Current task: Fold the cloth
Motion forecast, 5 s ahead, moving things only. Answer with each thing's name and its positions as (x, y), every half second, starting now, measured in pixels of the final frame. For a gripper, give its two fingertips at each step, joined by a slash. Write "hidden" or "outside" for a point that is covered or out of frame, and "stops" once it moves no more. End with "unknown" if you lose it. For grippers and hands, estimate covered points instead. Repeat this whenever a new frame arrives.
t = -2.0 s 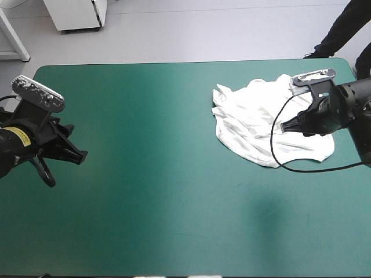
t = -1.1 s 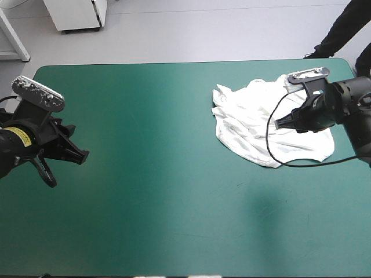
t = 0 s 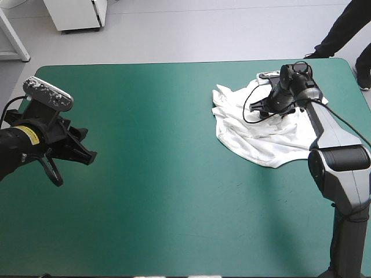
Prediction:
white shirt: (274, 120) (272, 120) (234, 133) (195, 152) (191, 156) stops
left gripper: (88, 130)/(71, 120) (88, 130)/(71, 120) (77, 131)/(59, 122) (70, 132)/(51, 124) (73, 132)/(55, 124) (91, 131)/(86, 121) (106, 144)/(109, 130) (122, 130)/(127, 118) (130, 144)/(132, 135) (128, 144)/(130, 140) (128, 141)/(130, 139)
right gripper: (263, 118)/(283, 116) (267, 120)/(271, 120) (220, 134)/(224, 134) (183, 155)/(187, 154) (195, 139)/(209, 132) (252, 146)/(271, 139) (282, 160)/(301, 154) (281, 160)/(299, 154) (280, 160)/(299, 154) (274, 161)/(293, 155) (267, 161)/(283, 156)

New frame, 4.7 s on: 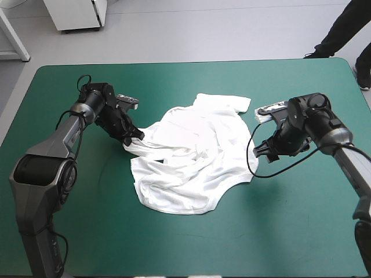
white shirt: (192, 156) (192, 155) (193, 155) (193, 154) (210, 142) (195, 141) (205, 166) (202, 168) stops
left gripper: (128, 144)/(129, 142) (128, 139)/(130, 137) (129, 134)/(130, 132) (129, 129)/(131, 126) (94, 100)/(91, 96) (38, 94)/(33, 89) (51, 111)/(48, 107) (93, 133)/(95, 131) (92, 136)/(95, 133) (87, 137)/(93, 127) (86, 133)/(89, 120)
right gripper: (271, 162)/(290, 155) (264, 161)/(278, 156) (257, 160)/(265, 157) (250, 157)/(253, 156) (283, 82)/(287, 77) (319, 55)/(326, 47) (274, 73)/(279, 68) (244, 108)/(247, 107) (240, 114)/(244, 113) (239, 111)/(248, 110) (247, 139)/(260, 137)

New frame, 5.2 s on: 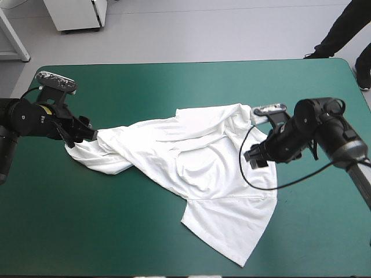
white shirt: (200, 168) (200, 168) (200, 168) (198, 168) (194, 167) (194, 167) (194, 167) (194, 167) (185, 158) (165, 136) (182, 133)
left gripper: (88, 131)/(88, 119) (111, 147)/(114, 134) (114, 147)/(116, 134) (114, 147)/(116, 134) (101, 145)/(106, 131) (88, 145)/(91, 133) (85, 145)/(88, 136) (88, 147)/(90, 143) (81, 137)/(82, 134) (61, 103)/(59, 98) (32, 72)/(28, 66)
right gripper: (254, 168)/(267, 166) (273, 204)/(285, 197) (265, 205)/(284, 198) (258, 201)/(265, 198) (244, 202)/(248, 200) (245, 204)/(249, 202) (246, 204)/(249, 202) (247, 204)/(250, 202) (253, 157)/(256, 154) (276, 80)/(281, 75) (327, 51)/(334, 44)

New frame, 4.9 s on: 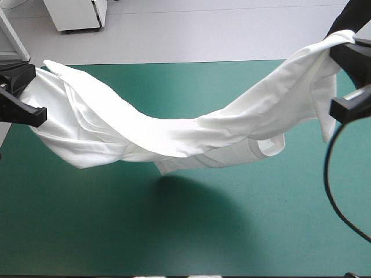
white shirt: (183, 126) (181, 152) (168, 152) (165, 149) (167, 150) stops
left gripper: (35, 71)/(31, 64) (23, 76)/(19, 70) (55, 87)/(53, 82) (88, 98)/(89, 95) (99, 103)/(101, 101) (106, 107)/(108, 104) (109, 115)/(115, 107) (111, 132)/(120, 115) (119, 203)/(125, 184) (123, 203)/(128, 186) (124, 199)/(128, 190)
right gripper: (330, 52)/(337, 44) (319, 50)/(326, 43) (275, 70)/(279, 65) (246, 96)/(250, 94) (244, 105)/(247, 104) (245, 107)/(248, 106) (249, 103)/(256, 101) (255, 98)/(267, 97) (258, 124)/(272, 120) (258, 124)/(271, 120) (256, 128)/(269, 123)

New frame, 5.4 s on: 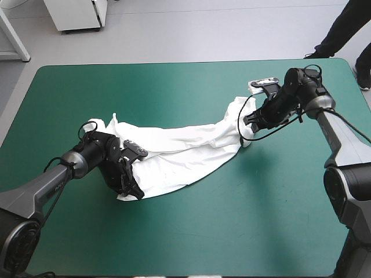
white shirt: (169, 151) (169, 151) (169, 151) (178, 147) (191, 145) (188, 165) (187, 175) (183, 166) stops
left gripper: (124, 196)/(127, 193) (124, 196)/(127, 193) (127, 196)/(130, 194) (128, 181)/(130, 178) (86, 139)/(83, 135) outside (42, 64)/(37, 58) (75, 61)/(71, 56) (112, 73)/(112, 70) (121, 89)/(123, 87) (121, 115)/(124, 109)
right gripper: (254, 132)/(267, 126) (237, 145)/(250, 142) (239, 143)/(244, 142) (250, 124)/(254, 122) (293, 78)/(297, 75) outside (336, 43)/(343, 36) (293, 52)/(298, 48) (247, 75)/(250, 73) (238, 95)/(241, 94) (245, 116)/(251, 115)

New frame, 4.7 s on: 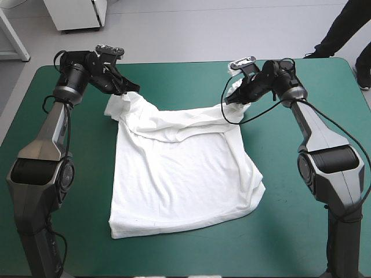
white shirt: (182, 164) (182, 164) (182, 164) (182, 164) (182, 164) (182, 164) (182, 165) (182, 165) (182, 162) (184, 148) (171, 150)
left gripper: (122, 94)/(124, 92) (120, 132)/(124, 122) (117, 170)/(124, 153) (117, 196)/(123, 177) (117, 215)/(123, 196) (120, 228)/(124, 211) (116, 228)/(120, 220) (114, 228)/(117, 225) (113, 218)/(115, 215) (107, 172)/(106, 169) (24, 100)/(19, 94)
right gripper: (238, 103)/(241, 101) (252, 127)/(259, 127) (266, 152)/(277, 152) (271, 160)/(284, 165) (271, 156)/(282, 169) (271, 154)/(281, 172) (258, 170)/(270, 178) (250, 182)/(261, 184) (254, 186)/(257, 185) (262, 163)/(265, 162) (308, 84)/(315, 78)

